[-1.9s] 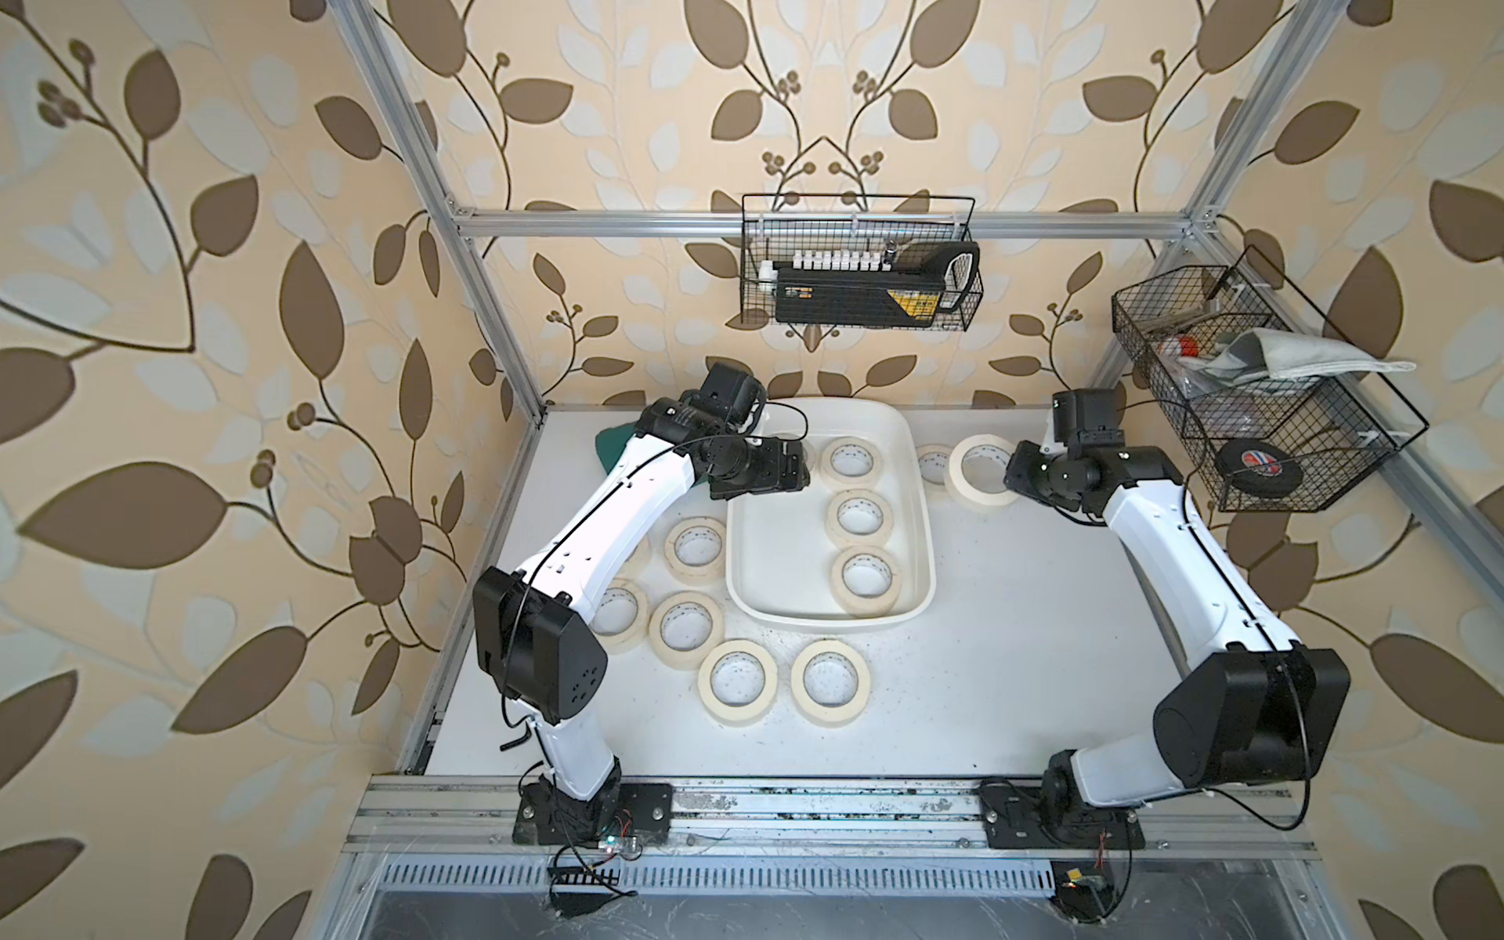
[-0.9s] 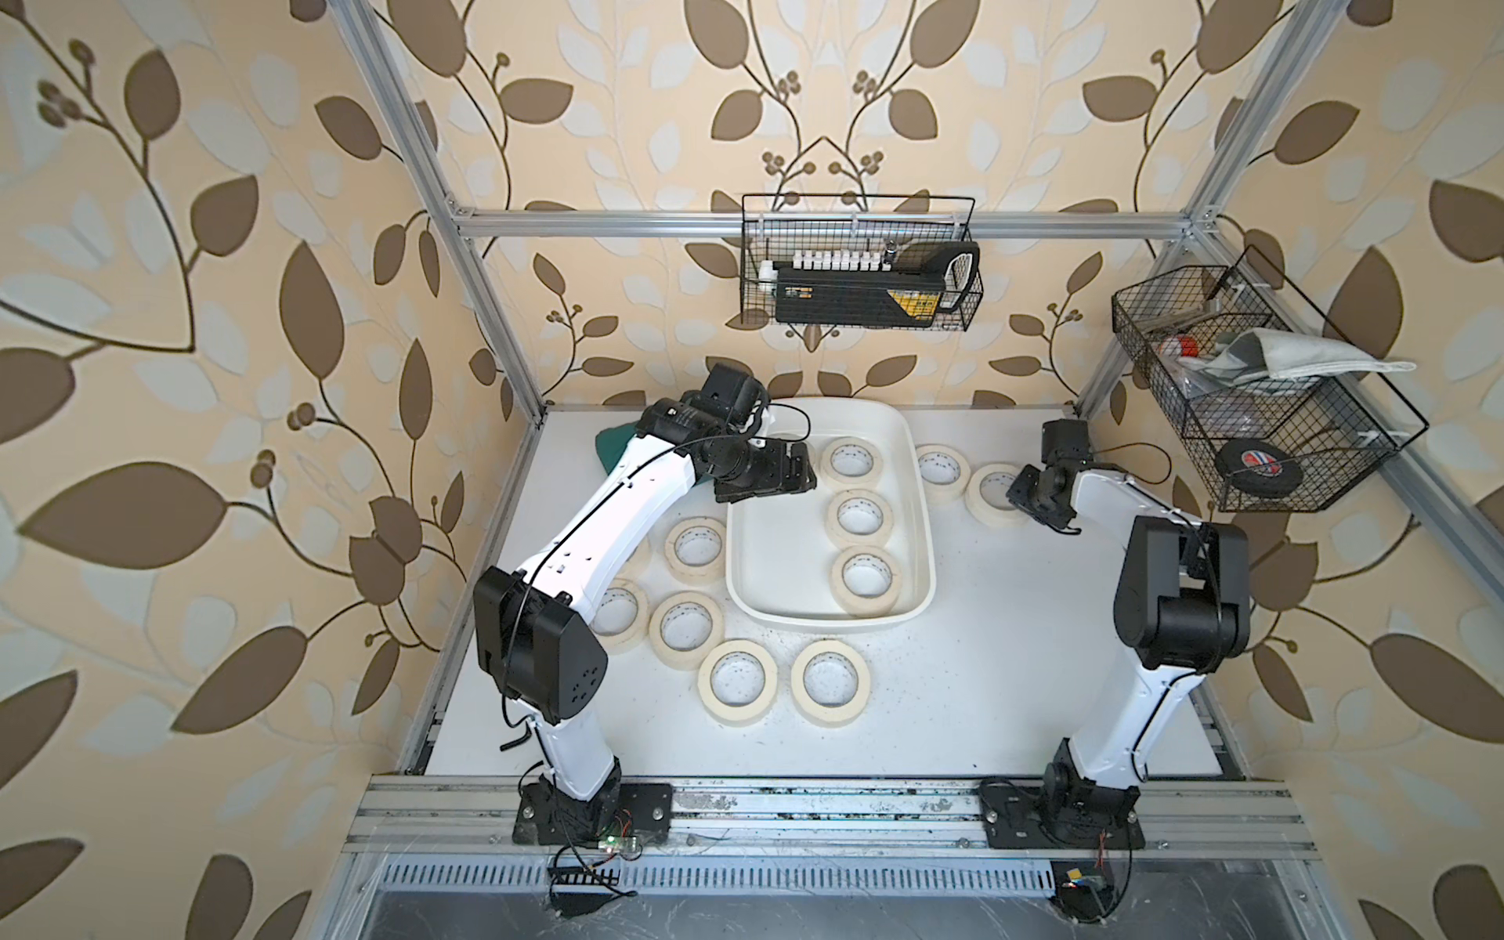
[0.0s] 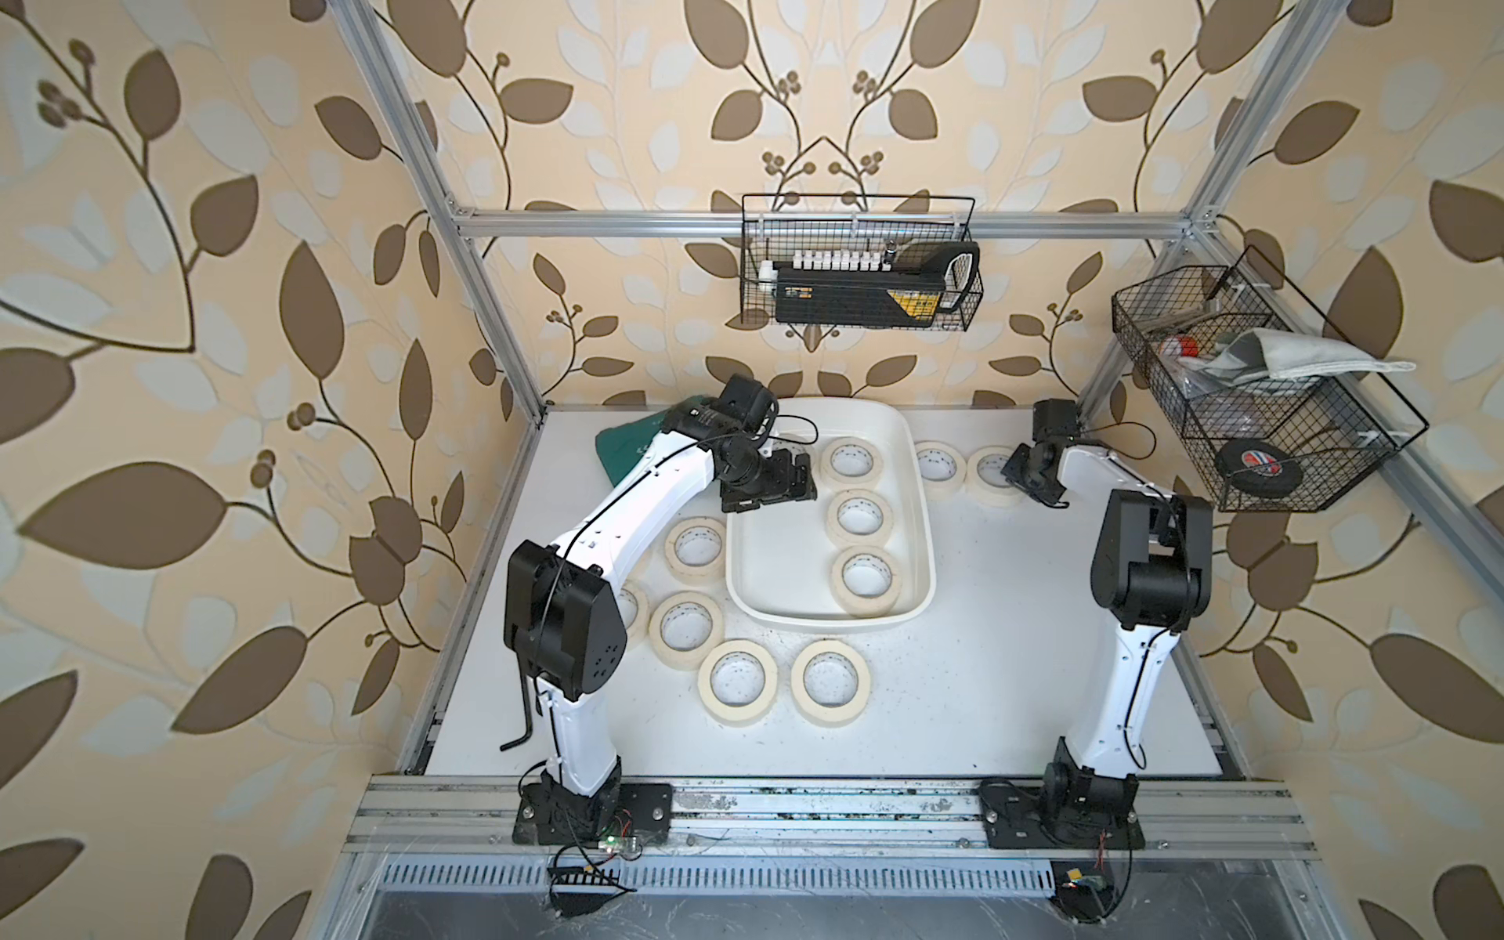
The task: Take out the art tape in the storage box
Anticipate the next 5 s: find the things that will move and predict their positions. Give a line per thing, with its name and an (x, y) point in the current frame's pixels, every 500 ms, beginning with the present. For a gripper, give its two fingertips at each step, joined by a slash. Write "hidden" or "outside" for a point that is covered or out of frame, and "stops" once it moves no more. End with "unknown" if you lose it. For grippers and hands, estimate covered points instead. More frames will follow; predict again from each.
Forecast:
cream masking tape roll: hidden hidden (787, 461) (787, 461) (789, 459) (793, 455) (797, 451) (823, 462) (860, 485) stops
left gripper: (773, 498)/(813, 496) (773, 486)/(812, 483) (773, 479)/(809, 474) (773, 473)/(802, 468) (774, 468)/(795, 464) (774, 463)/(792, 461) (775, 458)/(789, 457) (799, 470)/(810, 472) (834, 495)/(845, 499) stops
right gripper: (1003, 468)/(1015, 482) (1011, 452)/(1019, 478) (1007, 453)/(1016, 479) (1004, 463)/(1014, 487) (1002, 470)/(1011, 493) (998, 470)/(1007, 493) (993, 470)/(1003, 493) (965, 469)/(974, 493) (921, 469)/(930, 494) (888, 483)/(895, 505) (887, 496)/(894, 508)

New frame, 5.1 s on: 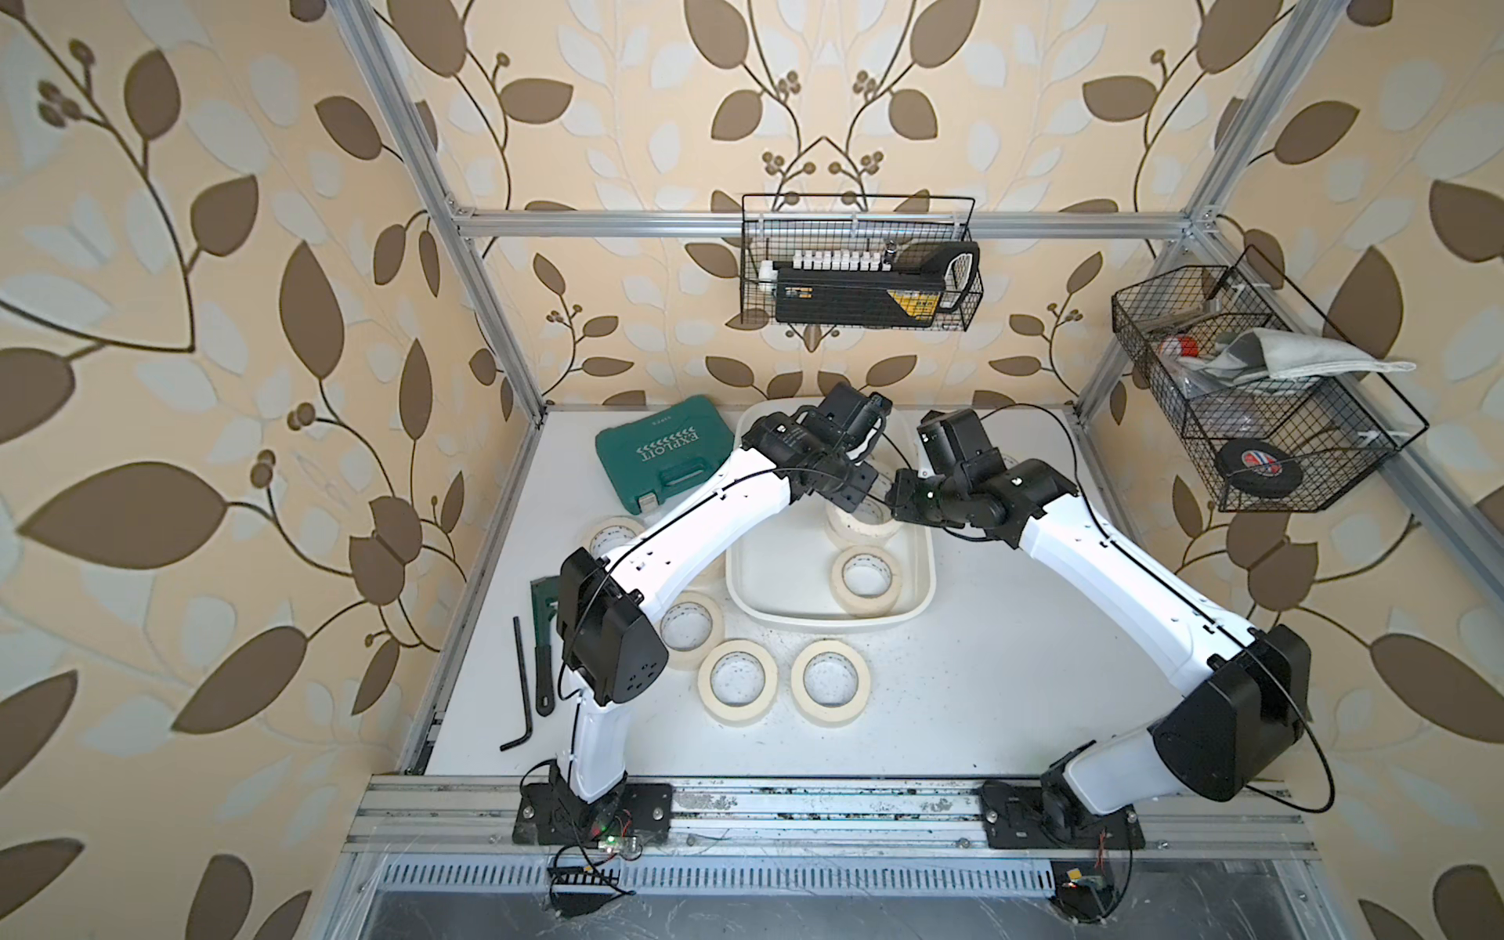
cream masking tape roll: (865, 496) (902, 491) (918, 502) (934, 513) stops
left gripper: (839, 505)/(851, 510) (830, 493)/(865, 508) (819, 487)/(854, 499) (808, 481)/(843, 490) (797, 475)/(832, 482) (798, 478)/(836, 484) (804, 474)/(840, 476) (809, 474)/(843, 474) (814, 477)/(845, 477) (817, 477)/(837, 477) (809, 469)/(820, 471)
right gripper: (888, 498)/(895, 508) (924, 496)/(933, 505) (935, 503)/(945, 515) (947, 510)/(956, 524) (959, 517)/(968, 533) (954, 502)/(960, 523) stops

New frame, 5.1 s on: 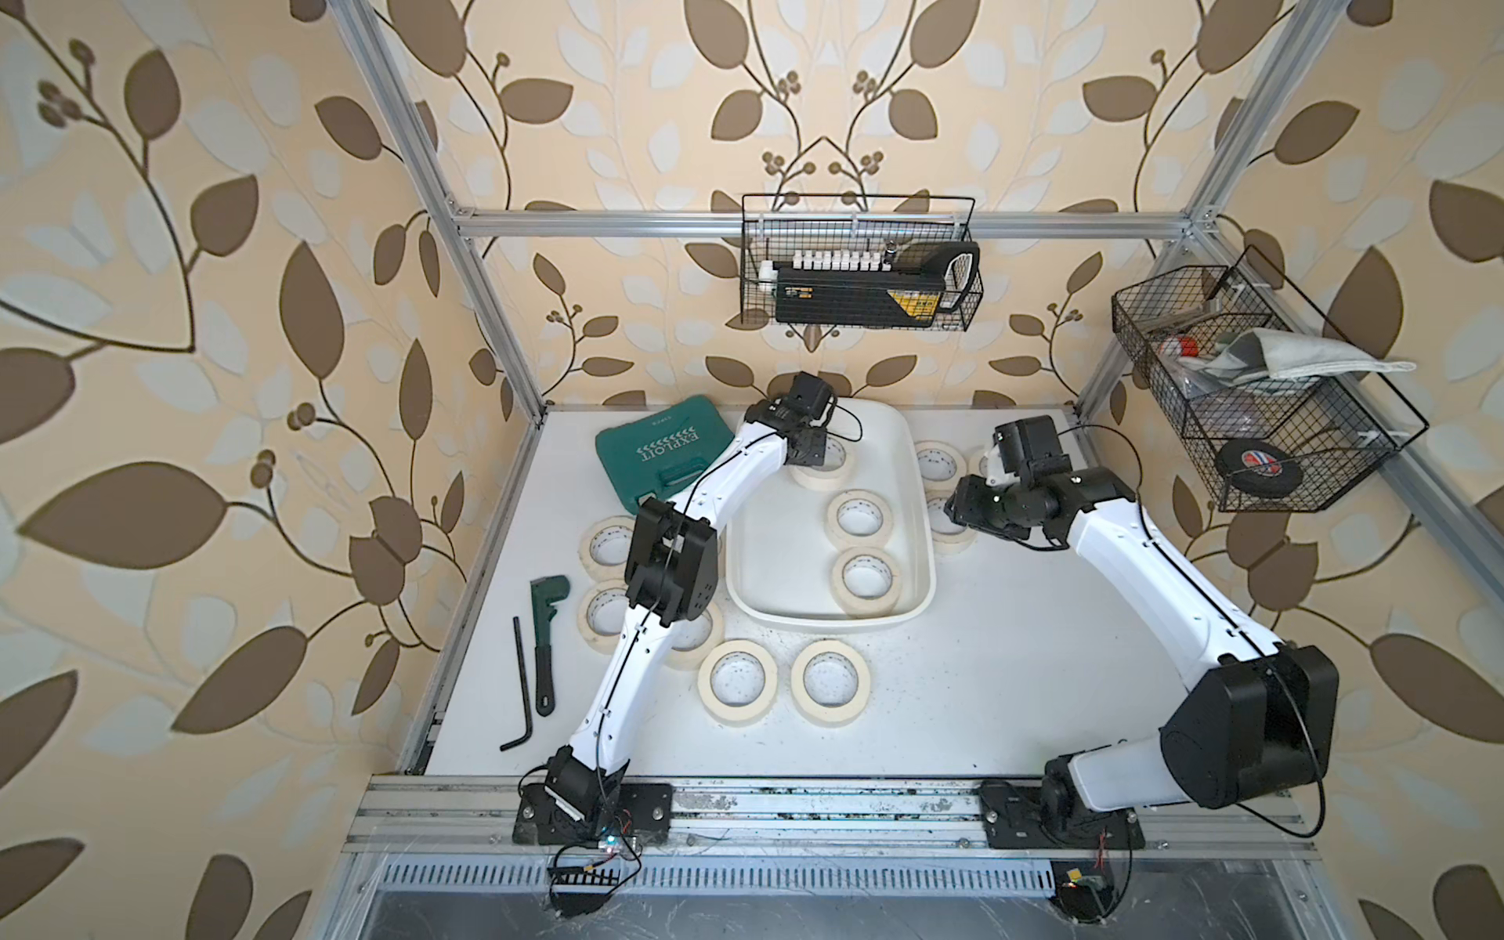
cream masking tape roll: (823, 458) (848, 461) (865, 510) (881, 506) (916, 497) (983, 484) (1029, 522) (1022, 533) stops
left gripper: (801, 463)/(813, 465) (825, 468)/(837, 472) (846, 517)/(858, 522) (843, 514)/(861, 520) (836, 507)/(868, 515) (830, 508)/(867, 517) (829, 508)/(867, 518) (827, 519)/(862, 533) stops
right gripper: (952, 493)/(952, 519) (935, 482)/(938, 510) (884, 489)/(888, 515) (900, 499)/(909, 511) (935, 496)/(945, 507) (1002, 489)/(1011, 501) (1045, 522)/(1054, 534) (1034, 531)/(1043, 543) (1030, 528)/(1039, 543) (1035, 510)/(1039, 536) (1034, 483)/(1035, 509)

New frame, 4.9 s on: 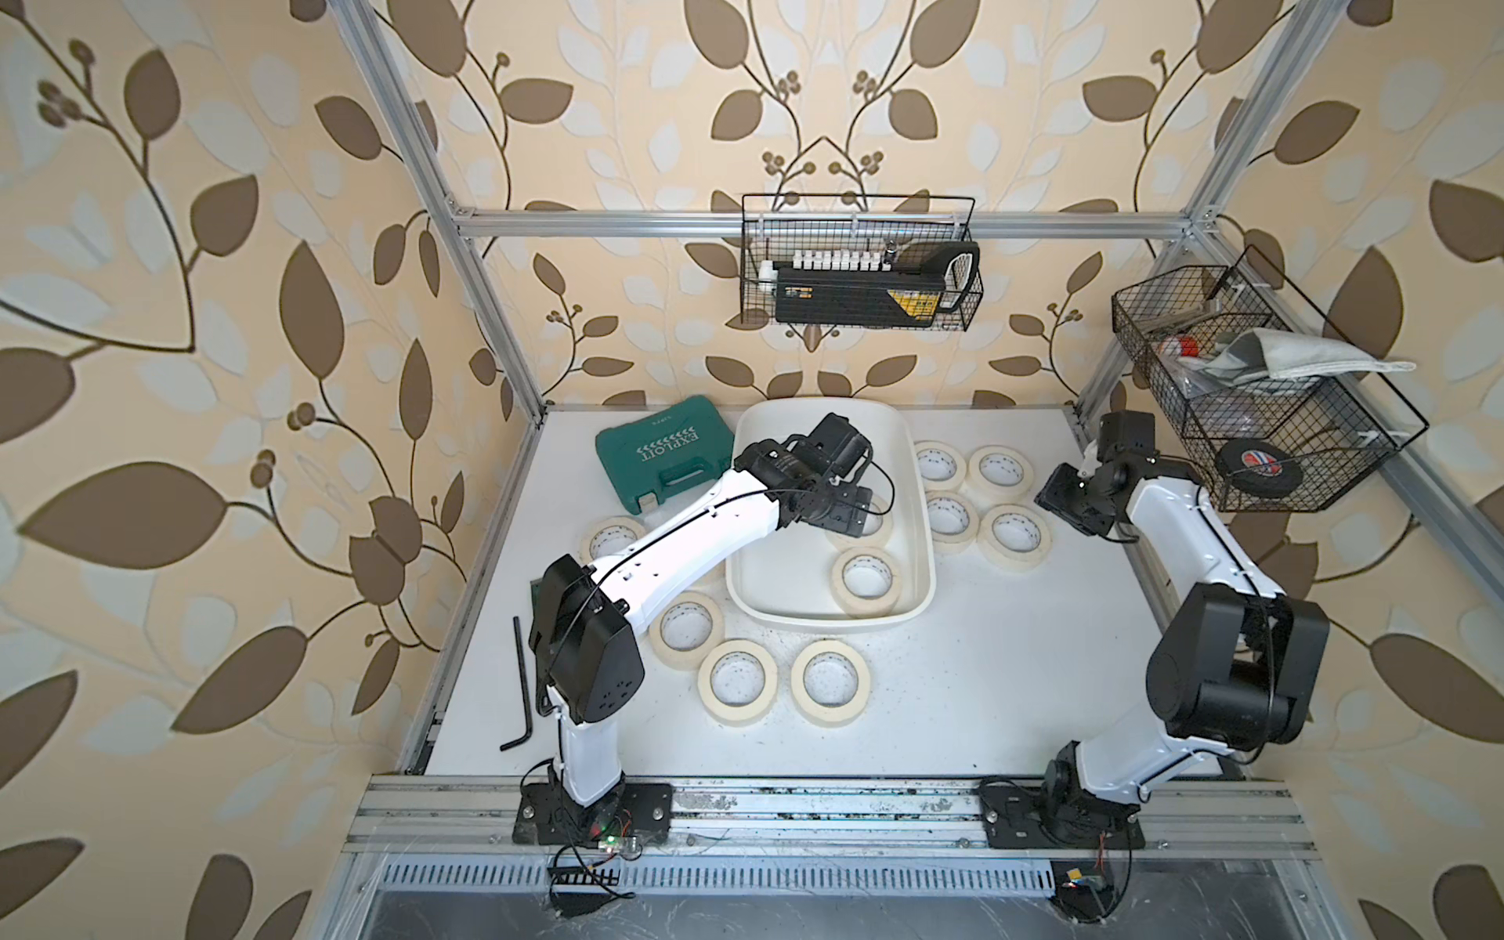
cream masking tape roll: (858, 517) (858, 517) (858, 517) (858, 517) (858, 517) (837, 513) (859, 512) (871, 522) (875, 523) (913, 516) (974, 525)
left gripper: (820, 526)/(858, 536) (815, 531)/(853, 536) (818, 524)/(854, 527) (822, 518)/(857, 518) (824, 521)/(845, 521) (811, 516)/(823, 516) (835, 517)/(847, 521) (847, 525)/(859, 530) (845, 522)/(866, 531) (836, 515)/(871, 531) (819, 516)/(854, 530)
right gripper: (1043, 484)/(1043, 510) (999, 477)/(1003, 503) (993, 481)/(999, 507) (989, 486)/(996, 512) (987, 486)/(994, 512) (956, 495)/(964, 520) (913, 494)/(920, 520) (891, 504)/(898, 527) (896, 519)/(906, 528) (935, 516)/(944, 525) (997, 529)/(1006, 539)

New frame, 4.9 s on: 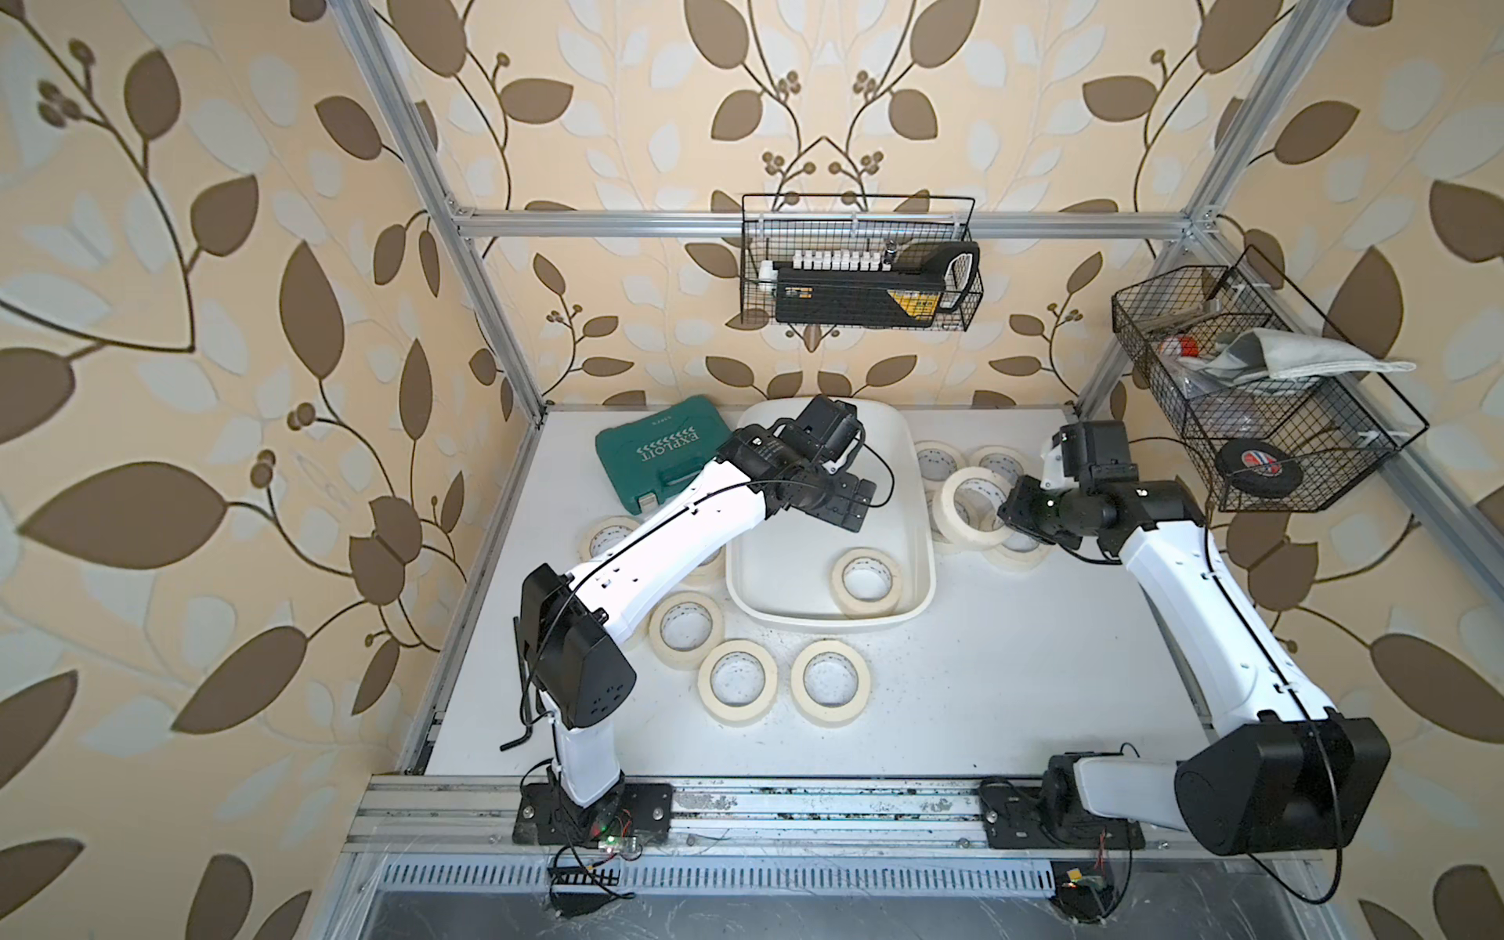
cream masking tape roll: (975, 508) (971, 573) (966, 570) (968, 571) (963, 573) (947, 573) stops
cream masking tape roll: (865, 580) (865, 580) (860, 576) (858, 573) (858, 573) (858, 573) (858, 573) (858, 573) (832, 573) (848, 542) (858, 538)
left gripper: (820, 517)/(855, 531) (815, 515)/(851, 529) (814, 515)/(849, 529) (813, 517)/(848, 531) (808, 525)/(844, 536) (804, 540)/(839, 548) (807, 556)/(842, 561) (818, 571)/(841, 573) (806, 569)/(818, 571) (825, 542)/(836, 546) (834, 540)/(847, 546)
right gripper: (999, 512)/(1008, 522) (992, 576)/(1001, 585) (987, 573)/(996, 582) (987, 572)/(996, 583) (977, 572)/(987, 584) (954, 557)/(963, 583) (966, 537)/(971, 564) (968, 524)/(971, 552) (949, 522)/(954, 548) (906, 520)/(913, 548) (892, 529)/(900, 548)

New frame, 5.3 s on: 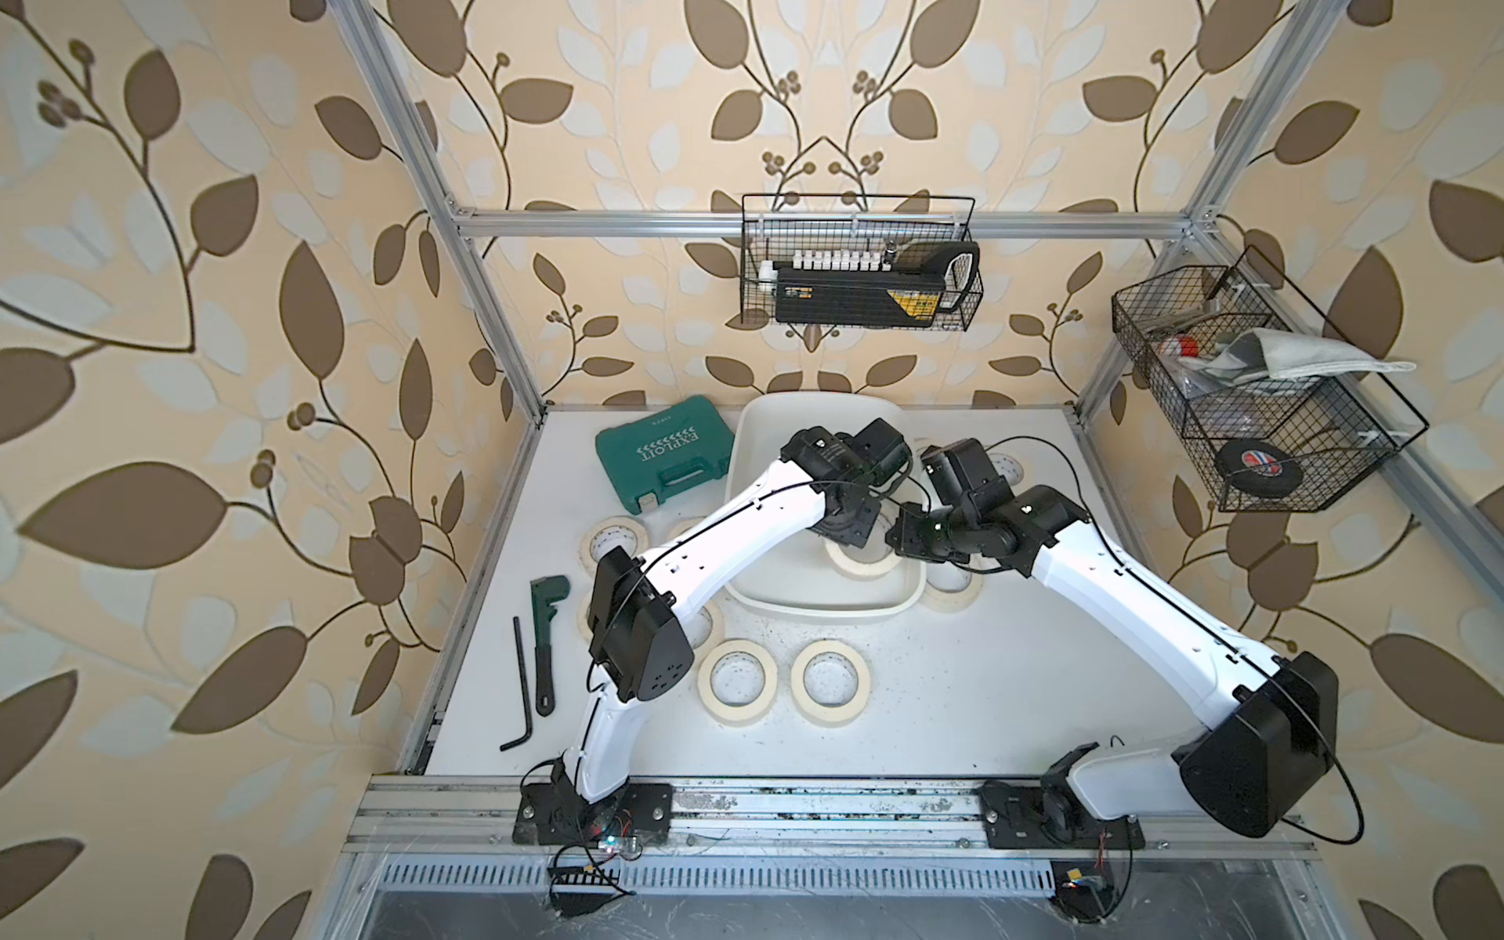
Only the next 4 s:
cream masking tape roll: (862, 538) (904, 526) (997, 553) (1020, 582) (1022, 608) stops
left gripper: (839, 540)/(853, 548) (835, 534)/(868, 550) (827, 533)/(862, 550) (820, 536)/(856, 551) (812, 536)/(848, 550) (761, 509)/(798, 511) (646, 504)/(683, 499) (536, 561)/(573, 552) (536, 585)/(573, 578)
right gripper: (886, 536)/(895, 548) (927, 528)/(937, 539) (1019, 563)/(1028, 574) (1037, 587)/(1046, 601) (1034, 605)/(1043, 622) (1028, 584)/(1039, 610) (1044, 509)/(1041, 535) (1010, 532)/(1006, 560) (971, 543)/(968, 573)

